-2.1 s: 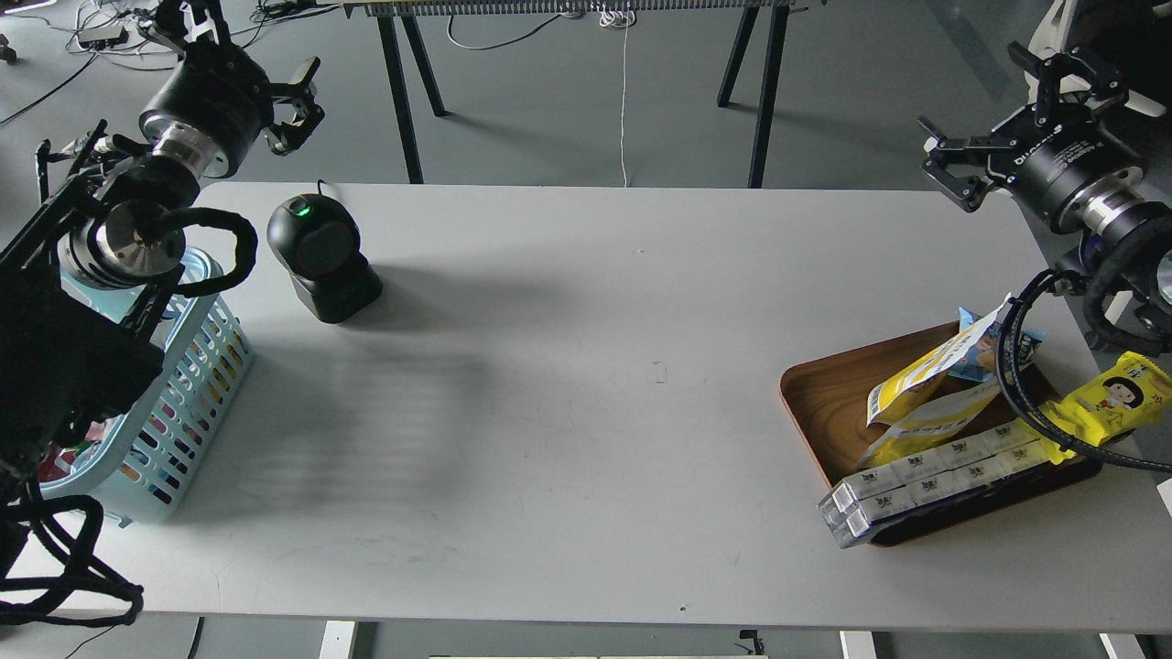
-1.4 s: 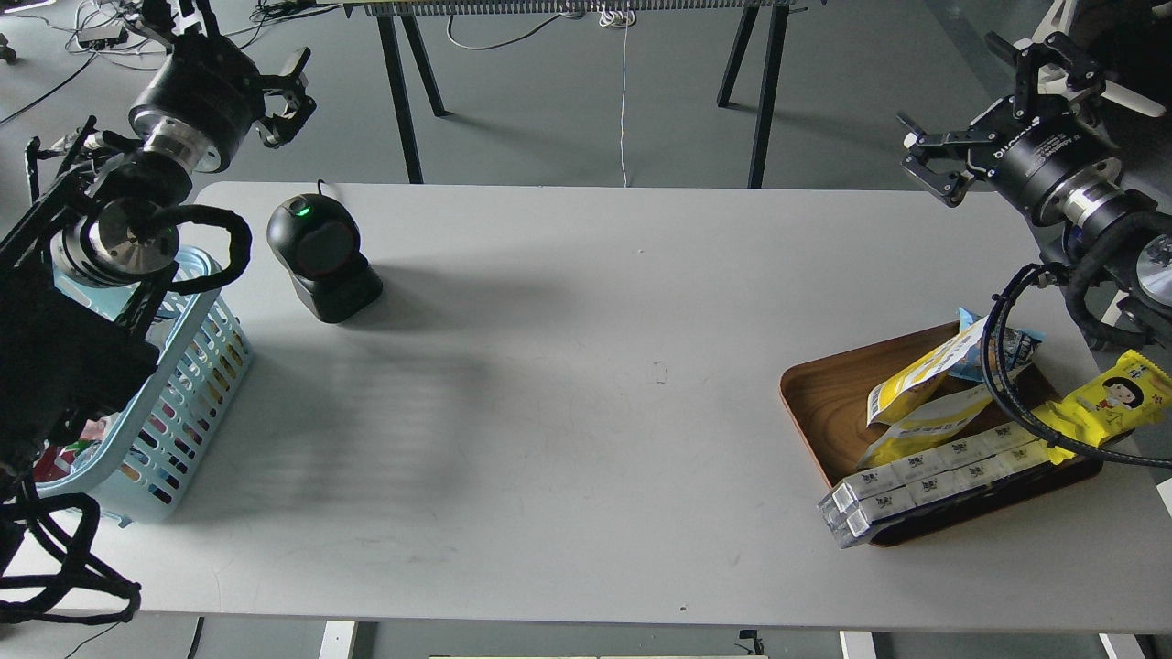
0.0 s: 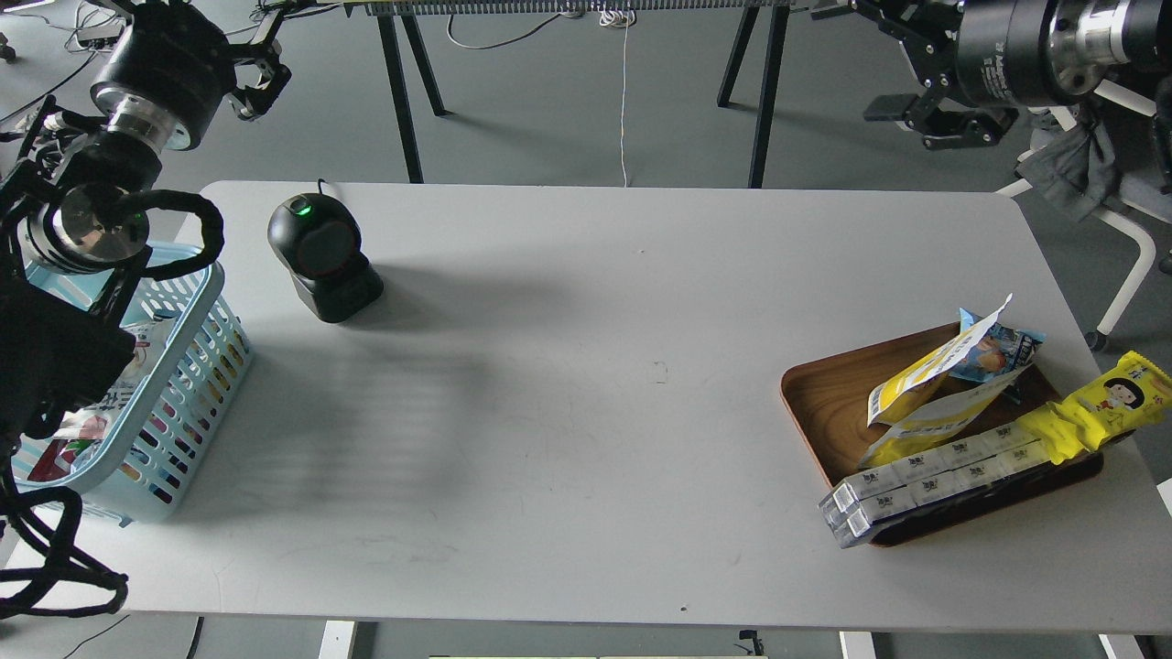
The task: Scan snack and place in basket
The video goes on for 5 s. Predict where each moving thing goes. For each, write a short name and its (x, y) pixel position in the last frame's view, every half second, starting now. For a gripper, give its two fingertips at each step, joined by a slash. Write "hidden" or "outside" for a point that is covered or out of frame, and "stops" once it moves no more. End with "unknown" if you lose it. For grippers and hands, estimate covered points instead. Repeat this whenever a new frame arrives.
yellow and white snack pouch: (930, 368) (929, 369) (928, 370) (927, 372) (909, 375) (898, 356) (819, 237) (722, 222) (601, 317) (489, 350) (491, 343)
robot's right gripper: (822, 18)/(870, 110) (987, 179)/(1076, 233) (925, 261)/(991, 323) (931, 302)/(959, 336) (940, 323)/(940, 323) (933, 300)/(933, 300) (873, 176)/(873, 176) (774, 159)/(774, 159) (637, 265)/(637, 265) (526, 311)/(527, 313) (518, 298)/(520, 302)

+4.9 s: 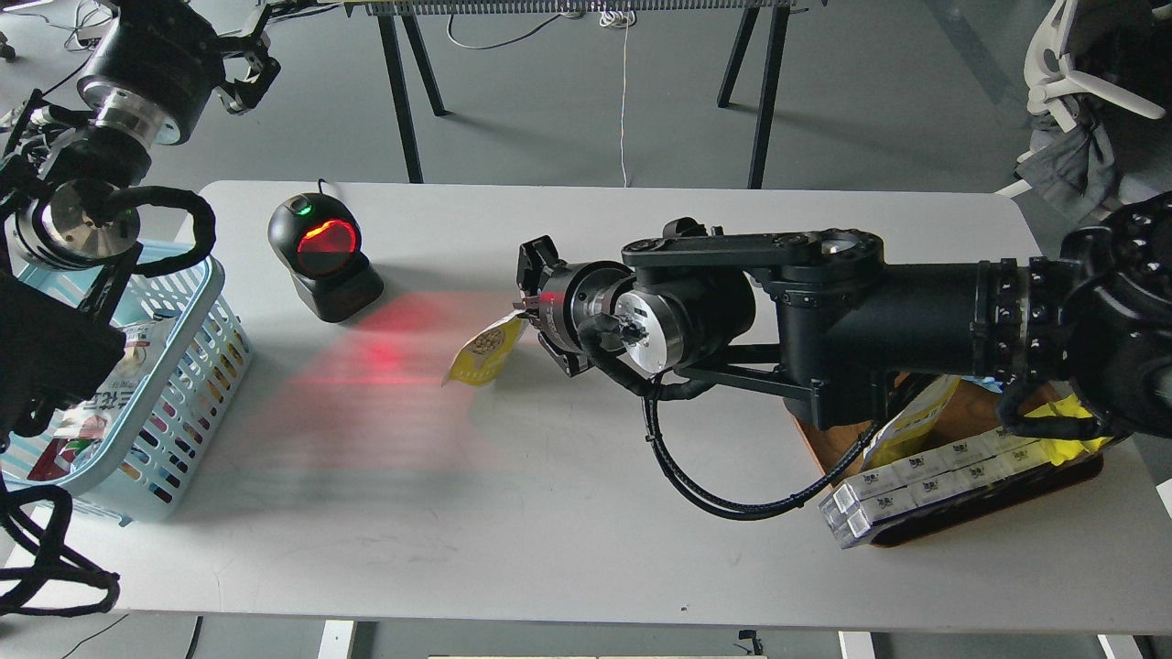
yellow and white snack pouch: (485, 350) (505, 328) (513, 322) (513, 321) (513, 320) (513, 320) (513, 320) (513, 318) (506, 303) (482, 283) (449, 312)
robot's left gripper: outside/(279, 25) outside/(277, 24) outside/(275, 20) outside outside (454, 201)/(386, 136) (551, 277)/(499, 216) (509, 295)/(494, 281) (487, 292)/(487, 292) (450, 262)/(450, 262) (417, 289)/(417, 289)
robot's right gripper: (522, 305)/(523, 309) (509, 269)/(516, 289) (527, 189)/(550, 269) outside/(722, 76) outside/(934, 51) (1097, 12)/(993, 72) (1090, 19)/(988, 79) (1086, 24)/(986, 85) (1081, 25)/(982, 87) (1069, 28)/(972, 89) (1046, 25)/(951, 87)

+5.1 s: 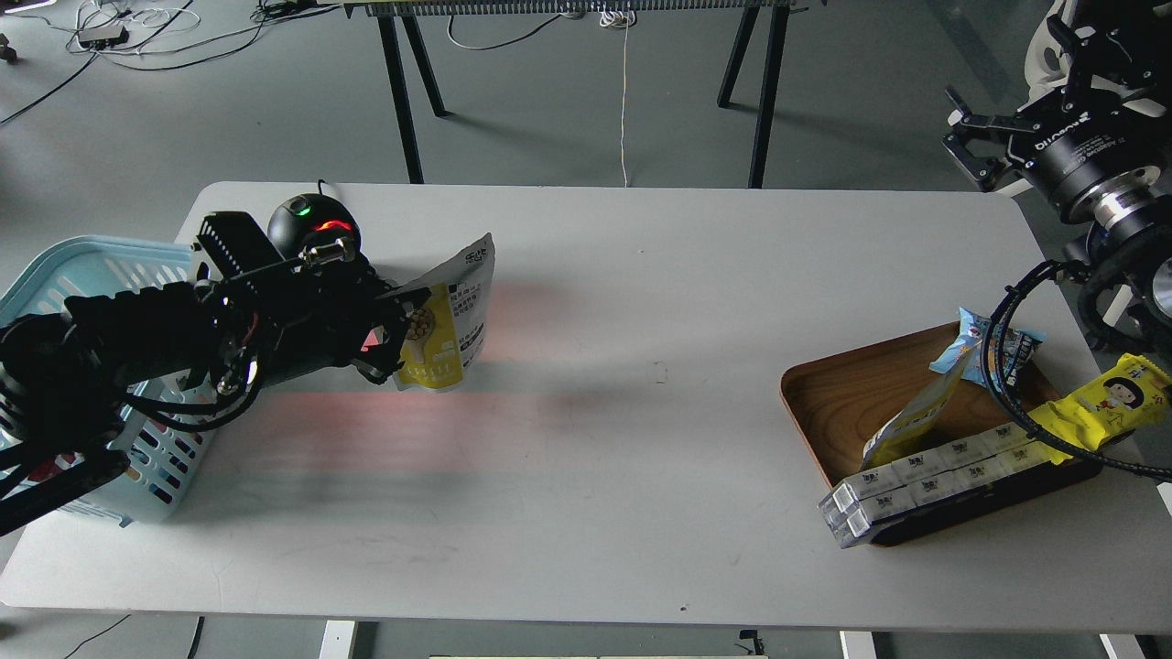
yellow and white snack pouch: (441, 318) (425, 300) (447, 273) (464, 271) (434, 254) (269, 200) (68, 173) (29, 310) (59, 376) (54, 393) (51, 395)
robot's left gripper: (412, 292)/(412, 292) (399, 280)/(399, 280) (420, 252)/(420, 252) (435, 253)/(435, 253) (407, 251)/(407, 251) (209, 128)/(209, 128) outside outside (0, 374)/outside (35, 404)/outside outside
robot's right gripper: (1046, 25)/(951, 87) (1044, 22)/(950, 86) (1032, 15)/(940, 81) (1028, 18)/(936, 84) (1027, 7)/(936, 75) outside/(938, 63) outside/(932, 56) outside/(918, 60) outside/(918, 63) outside/(909, 72) outside/(906, 52)

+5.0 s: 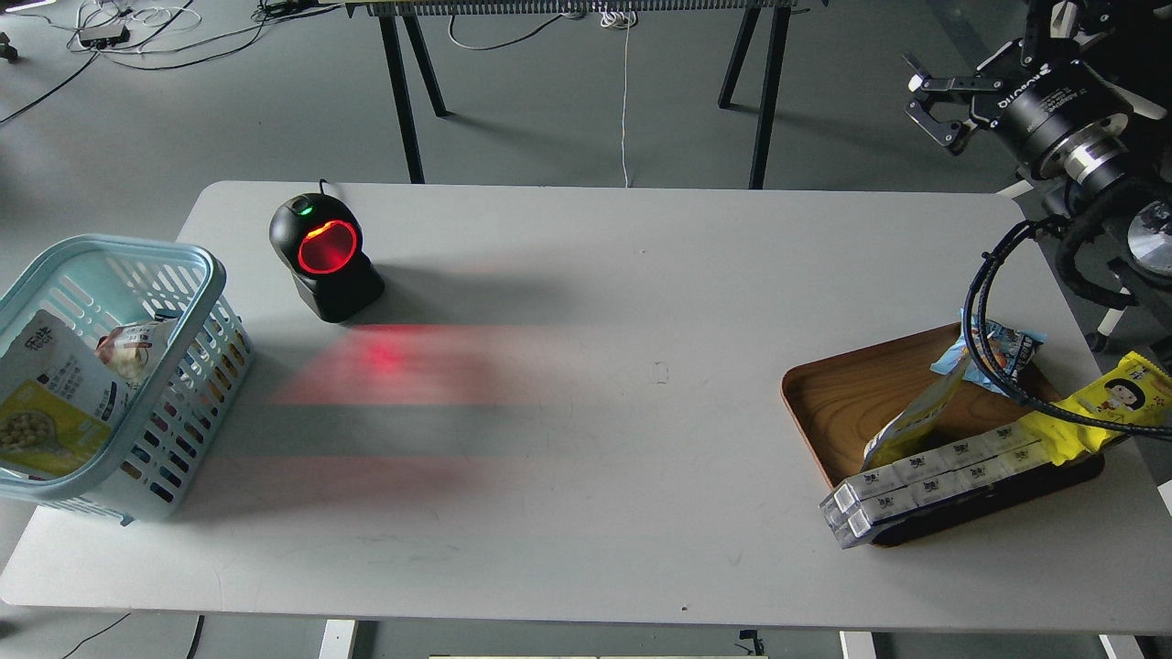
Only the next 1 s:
robot's left gripper: outside outside outside/(241, 23)

